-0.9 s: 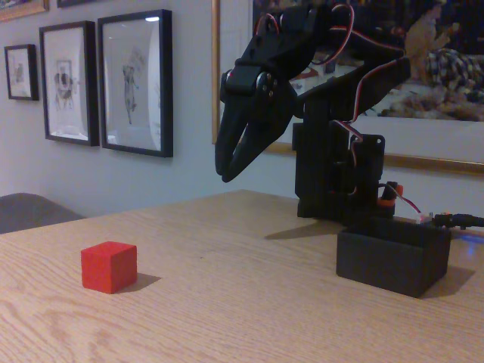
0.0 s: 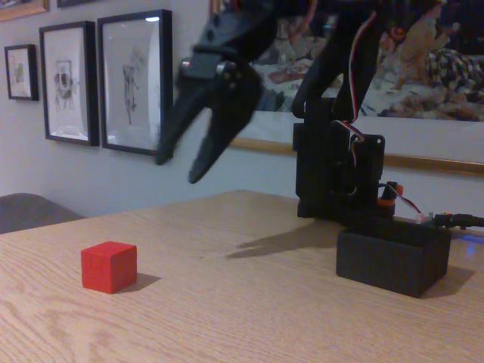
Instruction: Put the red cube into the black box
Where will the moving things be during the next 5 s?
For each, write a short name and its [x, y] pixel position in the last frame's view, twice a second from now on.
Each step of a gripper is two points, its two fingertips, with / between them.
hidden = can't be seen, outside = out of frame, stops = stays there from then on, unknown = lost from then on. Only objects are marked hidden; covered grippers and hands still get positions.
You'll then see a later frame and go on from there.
red cube: [109, 267] [109, 267] [109, 267] [113, 264] [119, 261] [124, 257] [246, 169] [372, 155] [404, 198] [391, 232] [388, 259]
black robot gripper: [160, 163]/[192, 181] [125, 204]/[166, 212] [91, 246]/[140, 243] [87, 261]/[134, 255] [97, 264]/[136, 257] [107, 267]/[139, 259] [238, 180]/[251, 180] [376, 166]/[367, 167] [411, 211]/[395, 208] [397, 231]/[382, 228] [327, 199]/[324, 202]

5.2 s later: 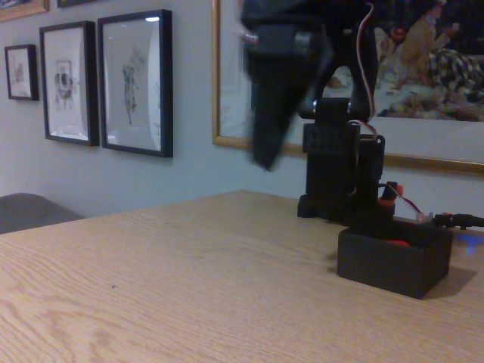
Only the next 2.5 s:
black robot gripper: [259, 164]/[268, 169] [191, 173]/[213, 182] [206, 175]/[219, 184] [206, 171]/[218, 181] [207, 173]/[218, 182] [208, 176]/[219, 184]

